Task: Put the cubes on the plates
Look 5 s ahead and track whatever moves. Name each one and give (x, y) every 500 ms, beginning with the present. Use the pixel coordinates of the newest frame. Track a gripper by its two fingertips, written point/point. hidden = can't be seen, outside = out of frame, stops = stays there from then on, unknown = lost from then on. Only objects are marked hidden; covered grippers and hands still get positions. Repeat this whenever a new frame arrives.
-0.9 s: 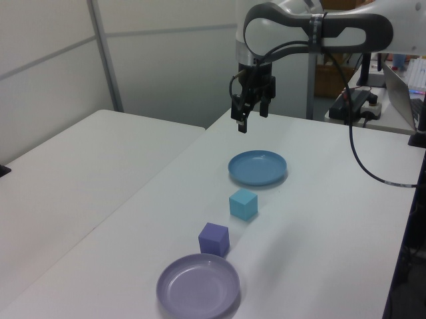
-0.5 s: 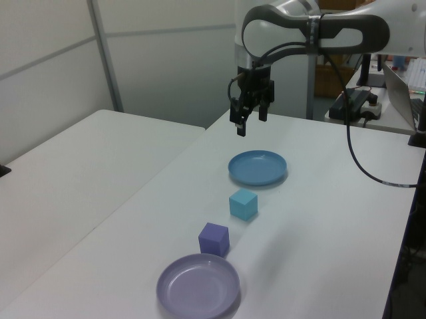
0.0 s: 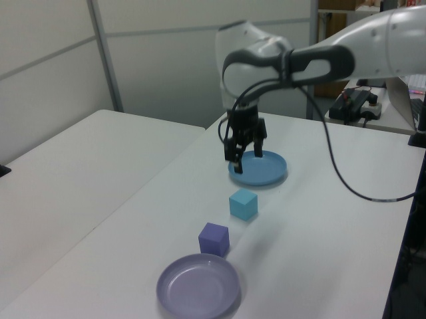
light blue cube: (244, 205) (244, 205) (244, 204) (247, 193) (259, 159) (259, 155) (257, 162) stops
gripper: (259, 159)/(240, 174) (257, 182)/(239, 198) (260, 197)/(244, 213) (258, 192)/(248, 202) (275, 150)/(264, 159) (273, 155)/(261, 163) (271, 145)/(253, 158) (243, 165)/(226, 182) (230, 215)/(214, 236) (228, 223)/(212, 243) (224, 229)/(213, 242)

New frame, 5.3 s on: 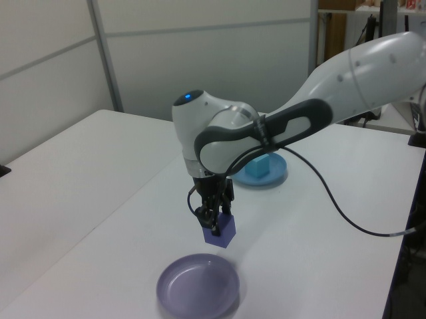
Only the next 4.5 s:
purple cube: (219, 229) (204, 261) (197, 277) stops
gripper: (228, 220)/(217, 235) (210, 254)/(200, 272) (206, 261)/(193, 282) (213, 230)/(194, 257) (245, 162)/(226, 183) (267, 126)/(247, 144) (261, 132)/(241, 147) stops

